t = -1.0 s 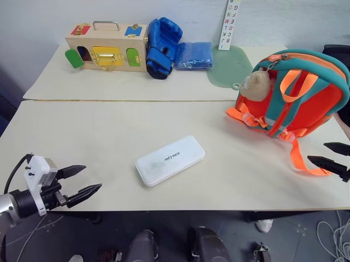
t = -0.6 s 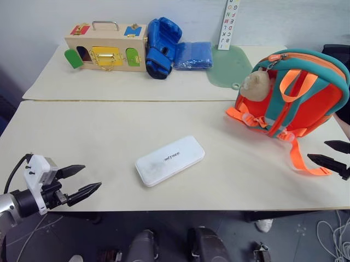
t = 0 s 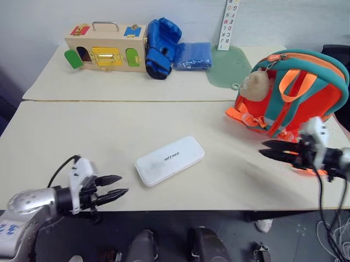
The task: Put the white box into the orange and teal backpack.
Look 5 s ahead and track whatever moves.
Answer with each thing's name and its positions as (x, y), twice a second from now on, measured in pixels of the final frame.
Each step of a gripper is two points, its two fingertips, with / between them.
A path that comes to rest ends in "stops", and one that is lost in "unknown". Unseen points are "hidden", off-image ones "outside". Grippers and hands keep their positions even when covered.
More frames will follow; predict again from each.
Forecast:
white box: (170, 161) (170, 161) (170, 158) (171, 156) (166, 157) (166, 156) (168, 156) (171, 150) (170, 139) (162, 119) (149, 105)
beige plush keychain: (256, 86) (256, 86) (256, 86) (256, 86) (256, 86) (256, 86) (256, 86) (256, 86) (256, 86) (255, 82) (252, 71)
left gripper: (129, 189)/(122, 177) (137, 178)/(136, 176) (139, 172)/(138, 169) (137, 166)/(136, 164) (134, 164)/(133, 162) (125, 163)/(120, 156) (139, 159)/(135, 161) (159, 148)/(155, 152) (162, 140)/(158, 143) (154, 122)/(151, 126) (144, 110)/(142, 114)
right gripper: (259, 151)/(261, 143) (214, 145)/(215, 143) (202, 158)/(203, 157) (207, 148)/(208, 147) (200, 163)/(201, 161) (205, 157)/(206, 156) (202, 154)/(203, 153) (203, 154)/(204, 152) (227, 150)/(233, 145) (260, 132)/(272, 125) (255, 103)/(261, 105)

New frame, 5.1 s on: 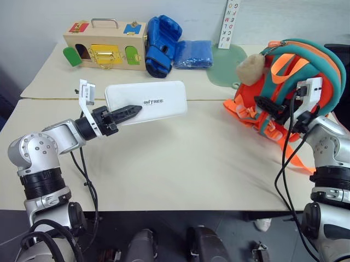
white box: (146, 103) (151, 72) (175, 65) (171, 74) (174, 80) hidden hidden hidden hidden hidden hidden
orange and teal backpack: (290, 91) (283, 102) (262, 129) (262, 131) (264, 134) (260, 132) (256, 131) (252, 135) (253, 136) (253, 138) (251, 142)
beige plush keychain: (251, 69) (240, 95) (224, 129) (225, 128) (229, 131) (217, 127) (205, 125) (193, 126) (194, 115) (189, 115) (170, 120)
left gripper: (142, 107)/(140, 111) (147, 80)/(144, 85) (164, 74)/(161, 80) (155, 85)/(152, 90) (160, 91)/(157, 96) (200, 114)/(198, 112) (222, 136)/(220, 124) (186, 141)/(181, 113) (194, 124)/(187, 99) (189, 124)/(184, 107) (164, 123)/(162, 115)
right gripper: (254, 98)/(259, 100) (250, 121)/(256, 122) (260, 156)/(265, 155) (254, 160)/(259, 159) (257, 163)/(262, 162) (244, 156)/(250, 155) (233, 152)/(239, 152) (231, 163)/(237, 163) (231, 163)/(237, 163) (233, 165)/(239, 165) (239, 169)/(244, 169)

